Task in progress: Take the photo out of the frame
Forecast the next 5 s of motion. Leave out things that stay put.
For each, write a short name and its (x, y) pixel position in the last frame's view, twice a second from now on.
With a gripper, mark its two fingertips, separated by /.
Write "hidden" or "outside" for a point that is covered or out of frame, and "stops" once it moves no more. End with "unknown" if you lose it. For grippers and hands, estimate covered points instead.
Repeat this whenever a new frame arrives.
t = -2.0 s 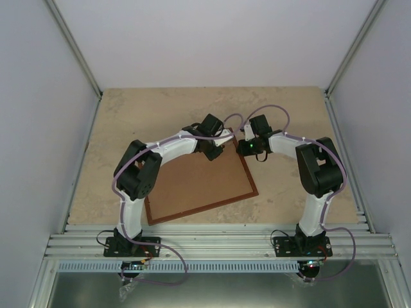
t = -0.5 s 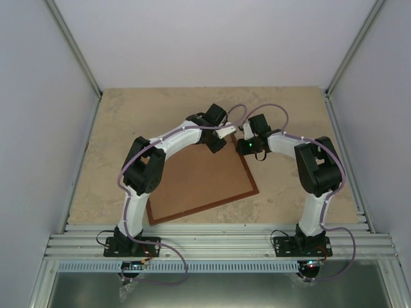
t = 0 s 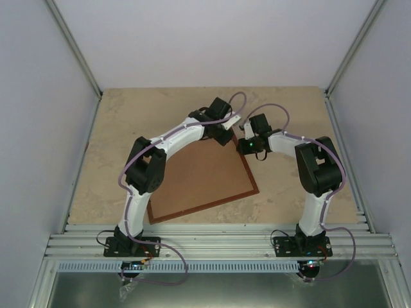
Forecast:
brown wooden picture frame: (195, 174) (195, 175) (197, 175) (199, 174) (199, 174) (199, 174) (207, 170) (225, 160) (232, 157) (222, 156) (205, 146)
robot's left gripper: (227, 136)/(230, 138) (231, 128)/(234, 129) (202, 130)/(206, 130) (178, 141)/(182, 140) (174, 143)/(178, 143) (174, 144)/(178, 144) (174, 144)/(178, 144) (175, 144)/(178, 144) (174, 144)/(177, 144) (173, 143)/(177, 143) (171, 144)/(174, 143)
robot's right gripper: (237, 149)/(240, 149) (237, 150)/(239, 150) (243, 151)/(246, 151) (241, 150)/(250, 149) (235, 144)/(245, 142) (240, 144)/(245, 143) (248, 143)/(251, 143) (278, 149)/(281, 151) (276, 158)/(285, 163) (258, 174)/(270, 178) (217, 183)/(230, 183)

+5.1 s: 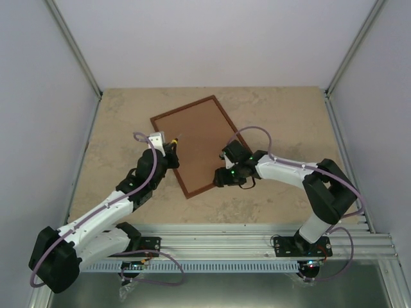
brown wooden picture frame: (202, 144) (204, 143) (204, 143) (204, 143) (207, 147) (231, 160) (238, 163) (229, 160) (207, 154) (201, 152) (199, 151)
robot's right gripper: (214, 183)/(227, 182) (222, 152)/(235, 149) (232, 131)/(243, 129) (232, 132)/(237, 131) (241, 139)/(244, 139) (268, 165)/(271, 166) (268, 174)/(276, 178) (252, 185)/(265, 188) (208, 191)/(220, 192) (201, 183)/(215, 182) (238, 131)/(252, 132)

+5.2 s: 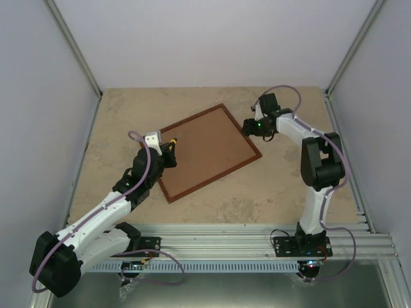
brown wooden picture frame: (198, 150) (191, 152) (185, 153) (183, 153) (182, 154) (181, 156) stops
yellow-handled screwdriver: (173, 142) (179, 144) (186, 147) (194, 151) (199, 154) (205, 157) (213, 158) (216, 156) (217, 153) (219, 150) (221, 147)
robot's left gripper: (170, 144)/(173, 143) (175, 144)/(178, 143) (185, 148)/(188, 148) (192, 150)/(195, 151) (198, 154)/(200, 156) (206, 161)/(208, 164) (212, 157)/(214, 160) (213, 155)/(215, 157) (216, 153)/(217, 156) (217, 151)/(219, 154) (223, 144)/(226, 146)
robot's right gripper: (242, 131)/(256, 132) (241, 144)/(253, 144) (230, 165)/(239, 163) (234, 164)/(241, 163) (231, 166)/(237, 165) (233, 164)/(236, 163) stops

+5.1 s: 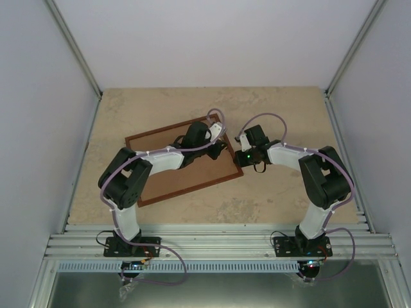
yellow-handled screwdriver: (222, 146) (225, 142) (223, 137) (206, 140) (192, 145) (189, 148) (189, 149) (189, 149) (184, 146) (186, 148) (191, 152)
robot's left gripper: (225, 142)/(227, 144) (230, 137)/(232, 139) (230, 134)/(232, 136) (210, 136)/(213, 138) (195, 144)/(198, 146) (193, 145)/(196, 146) (193, 146)/(197, 148) (194, 147)/(197, 148) (191, 144)/(194, 145) (193, 144)/(195, 145) (199, 151)/(201, 152)
robot's right gripper: (234, 161)/(237, 161) (234, 161)/(237, 161) (233, 162)/(236, 161) (234, 166)/(239, 165) (226, 161)/(237, 157) (228, 159)/(236, 157) (230, 157)/(234, 156) (231, 156)/(236, 155) (214, 159)/(224, 151) (198, 170)/(208, 157) (202, 163)/(204, 160)

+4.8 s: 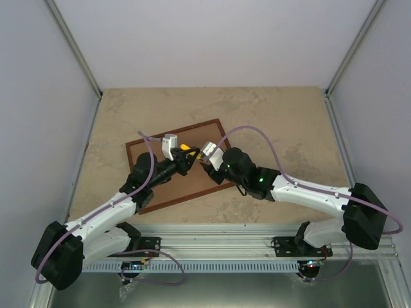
yellow-handled screwdriver: (190, 151) (191, 152) (196, 158) (198, 167) (199, 170) (198, 165) (196, 145) (197, 127) (205, 130) (206, 137) (207, 139)
robot's left gripper: (197, 148)/(199, 149) (200, 152)/(202, 152) (197, 152)/(205, 155) (198, 165)/(205, 168) (200, 169)/(205, 172) (202, 170)/(203, 171) (190, 146)/(193, 148) (196, 123)/(199, 125) (205, 132)/(207, 135) (206, 138)/(207, 140) (205, 139)/(207, 141)
robot's right gripper: (201, 163)/(208, 154) (203, 163)/(204, 161) (205, 165)/(207, 162) (206, 168)/(207, 165) (207, 171)/(208, 168) (207, 171)/(208, 167) (221, 148)/(233, 132) (229, 136)/(245, 126) (224, 142)/(235, 137) (222, 145)/(230, 142) (227, 146)/(230, 145)

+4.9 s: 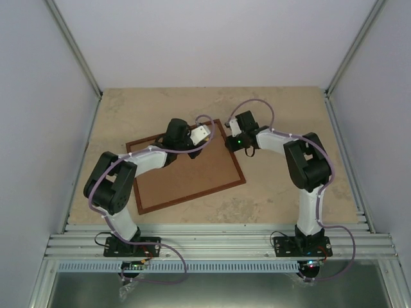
brown wooden picture frame: (182, 164) (193, 177) (196, 180) (196, 180) (196, 180) (198, 178) (199, 175) (198, 173) stops
yellow-handled screwdriver: (206, 139) (215, 144) (217, 147) (219, 149) (220, 149) (222, 147) (224, 143) (226, 137) (227, 134) stops
robot's left gripper: (205, 139)/(206, 142) (214, 144)/(216, 146) (215, 147)/(217, 149) (216, 151)/(218, 153) (219, 149)/(221, 151) (220, 148)/(222, 150) (223, 143)/(225, 145) (226, 138)/(228, 140) (228, 136)/(230, 138) stops
robot's right gripper: (226, 145)/(229, 144) (235, 153)/(238, 152) (239, 155)/(242, 155) (239, 155)/(242, 155) (239, 155)/(241, 155) (239, 155)/(241, 154) (240, 152)/(242, 151) stops

